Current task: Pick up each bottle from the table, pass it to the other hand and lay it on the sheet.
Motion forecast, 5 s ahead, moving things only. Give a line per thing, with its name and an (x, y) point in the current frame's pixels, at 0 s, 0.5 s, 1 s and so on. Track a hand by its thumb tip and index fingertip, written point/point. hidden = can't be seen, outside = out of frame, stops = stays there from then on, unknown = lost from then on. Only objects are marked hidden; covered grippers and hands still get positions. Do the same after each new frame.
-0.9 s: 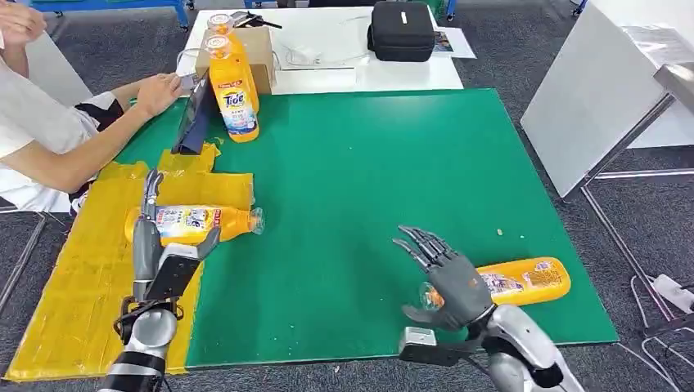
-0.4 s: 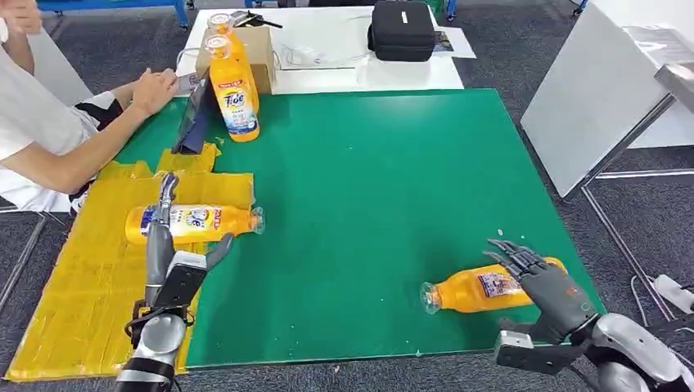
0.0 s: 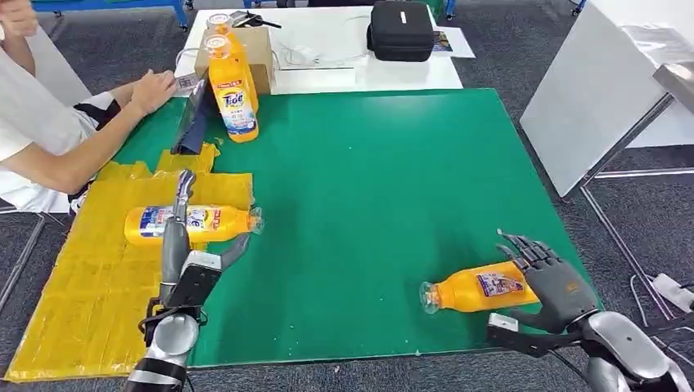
orange Tide detergent bottle: (192, 223) (192, 223) (192, 223) (208, 181) (224, 140) (234, 115) stops
orange Tide detergent bottle: (499, 285) (494, 271) (498, 270) (467, 244) (436, 218) (392, 209) (329, 224) (293, 235) (274, 243) (267, 242) (241, 212)
left robot hand: (246, 237)/(189, 171) (257, 230)/(200, 167) (258, 231)/(203, 168) (271, 240)/(227, 173) (284, 250)/(251, 178) (296, 257)/(271, 180) (307, 260)/(286, 179) (309, 266)/(290, 179) (307, 271)/(298, 192) (300, 270)/(288, 212) (272, 233)/(248, 179)
right robot hand: (503, 315)/(497, 246) (485, 306)/(473, 248) (498, 297)/(490, 248) (466, 273)/(472, 221) (434, 249)/(454, 195) (392, 243)/(417, 185) (335, 262)/(350, 200) (308, 276)/(313, 211) (296, 288)/(291, 217) (293, 293)/(291, 215) (299, 287)/(342, 207)
person's right hand: (163, 76)/(173, 74) (162, 77)/(171, 75) (152, 143)/(172, 146) (176, 137)/(195, 142) (199, 131)/(217, 139) (202, 115)/(217, 122) (172, 84)/(184, 85) (164, 79)/(175, 80) stops
person's left hand: (27, 5)/(37, 17) (25, 3)/(34, 14) (25, 4)/(34, 15) (67, 33)/(71, 47) (109, 63)/(108, 78) (136, 79)/(133, 96) (138, 77)/(141, 93) stops

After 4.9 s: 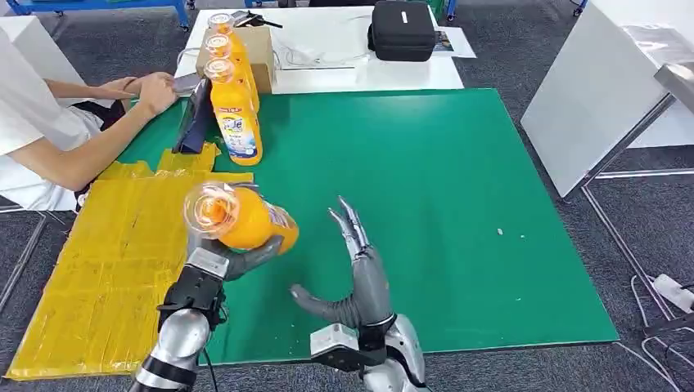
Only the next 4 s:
orange Tide detergent bottle: (246, 220) (218, 180) (203, 196) (207, 216) (218, 227) stops
left robot hand: (281, 239)/(256, 186) (239, 208)/(215, 151) (227, 216)/(215, 167) (229, 235)/(224, 186) (238, 249)/(235, 196) (249, 249)/(218, 185) (241, 265)/(196, 192) (234, 292)/(213, 218) (244, 301)/(227, 226)
right robot hand: (293, 289)/(330, 209) (324, 279)/(389, 197) (339, 272)/(408, 187) (347, 265)/(414, 178) (350, 262)/(411, 174) (356, 276)/(409, 190) (383, 299)/(432, 218) (412, 303)/(465, 230) (421, 297)/(478, 230)
person's right hand: (165, 79)/(175, 79) (165, 79)/(175, 79) (165, 79)/(175, 79) (165, 79)/(175, 79) (165, 79)/(176, 79) (165, 79)/(176, 79) (166, 79)/(178, 80) (172, 118)/(182, 129) (179, 175)/(183, 199)

